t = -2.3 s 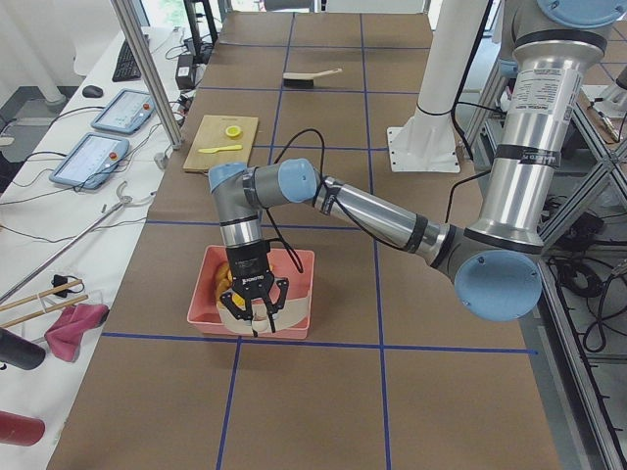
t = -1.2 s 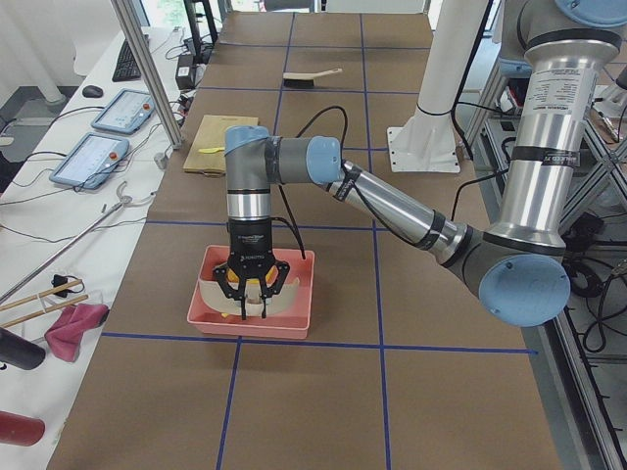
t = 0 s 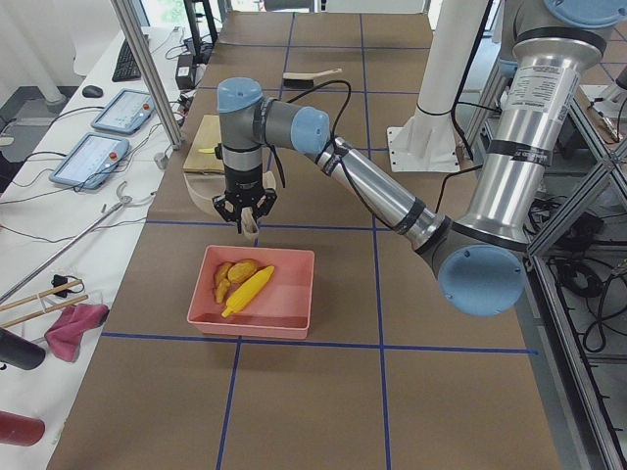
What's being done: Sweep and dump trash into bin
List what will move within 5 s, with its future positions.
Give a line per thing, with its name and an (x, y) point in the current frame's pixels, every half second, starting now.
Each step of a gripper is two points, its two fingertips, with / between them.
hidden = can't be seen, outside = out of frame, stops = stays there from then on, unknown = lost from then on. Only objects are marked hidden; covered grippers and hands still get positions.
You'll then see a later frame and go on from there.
beige dustpan: (232, 195) (263, 178) (293, 161) (312, 157) (320, 164) (320, 165) (320, 166) stops
robot's left gripper: (241, 231)/(254, 228) (263, 190)/(274, 189) (295, 178)/(304, 177) (318, 183)/(326, 182) (318, 188)/(326, 187) (316, 189)/(324, 188) (317, 190)/(325, 189) (315, 189)/(327, 188) (307, 186)/(331, 184) (296, 182)/(320, 178) (266, 183)/(291, 175)

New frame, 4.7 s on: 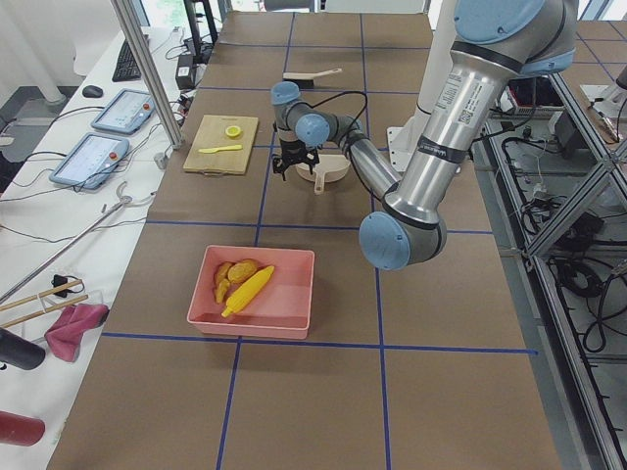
robot's left gripper: (286, 180)/(311, 175) (249, 189)/(274, 179) (225, 206)/(248, 192) (234, 268)/(250, 241) (256, 325)/(260, 289) (258, 339)/(260, 302) (260, 340)/(262, 304) (262, 342)/(265, 306) (264, 342)/(267, 306) (265, 347)/(269, 311) (265, 348)/(268, 312)

